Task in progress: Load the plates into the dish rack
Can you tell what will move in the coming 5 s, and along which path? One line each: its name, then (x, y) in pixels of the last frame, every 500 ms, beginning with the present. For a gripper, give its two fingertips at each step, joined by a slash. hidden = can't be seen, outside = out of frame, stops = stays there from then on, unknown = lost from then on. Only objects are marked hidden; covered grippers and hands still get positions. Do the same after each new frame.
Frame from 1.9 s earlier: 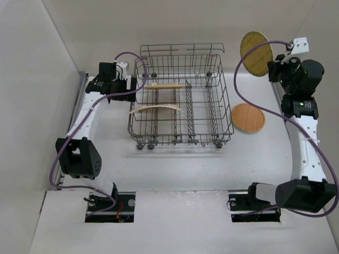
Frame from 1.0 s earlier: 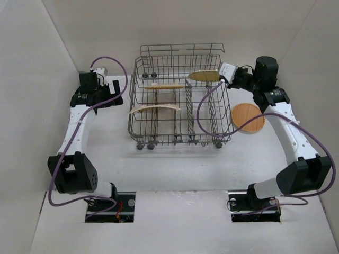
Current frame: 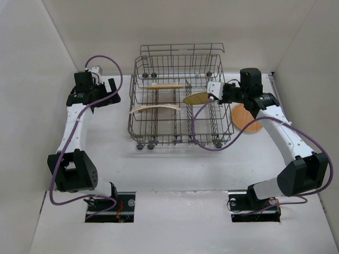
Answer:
robot's left gripper: (101, 102)/(120, 98) (101, 101)/(119, 96) (96, 99)/(115, 94) (97, 98)/(115, 93) (97, 96)/(115, 91) (95, 95)/(113, 90) (94, 94)/(112, 89) (93, 93)/(112, 88) (94, 82)/(115, 80) (97, 80)/(118, 80) (97, 79)/(118, 79)
robot's right gripper: (213, 91)/(213, 90) (211, 92)/(212, 91) (209, 94)/(209, 93) (210, 90)/(210, 89) (210, 85)/(210, 83) (209, 94)/(209, 92) (208, 98)/(208, 97) (205, 106)/(209, 92) (240, 79)/(253, 69) (267, 116)/(275, 124) (263, 125)/(267, 132)

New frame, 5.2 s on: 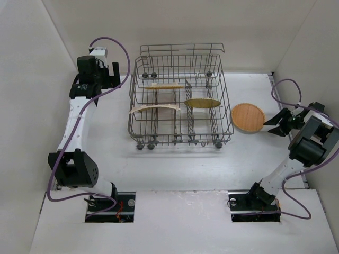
orange woven plate: (248, 117) (248, 117) (248, 117) (245, 113) (249, 101) (243, 86) (225, 91) (209, 110) (201, 118) stops
robot's left gripper: (97, 79)/(118, 79) (98, 76)/(120, 77) (100, 73)/(121, 74) (101, 68)/(122, 71) (109, 77)/(130, 80) (101, 90)/(121, 91) (92, 99)/(113, 99) (83, 106)/(104, 104) (82, 109)/(104, 106) (84, 107)/(105, 104) (82, 105)/(103, 102)
robot's right gripper: (264, 124)/(269, 131) (266, 123)/(271, 131) (258, 118)/(262, 125) (257, 118)/(257, 118) (261, 101)/(262, 102) (265, 82)/(266, 82) (241, 87)/(242, 86) (222, 105)/(223, 104) (211, 111)/(211, 110) (210, 109)/(210, 108) (209, 113)/(209, 112)

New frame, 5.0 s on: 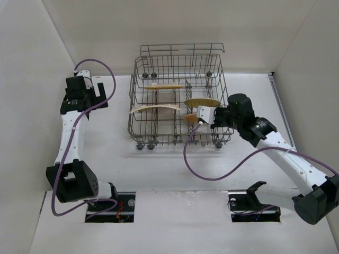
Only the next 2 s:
robot's left gripper: (82, 105)/(103, 102) (81, 104)/(102, 101) (86, 103)/(107, 101) (90, 101)/(111, 100) (85, 101)/(106, 99)
robot's right gripper: (209, 113)/(209, 112) (207, 117)/(207, 115) (203, 129)/(206, 110) (219, 96)/(233, 77) (240, 100)/(256, 102)

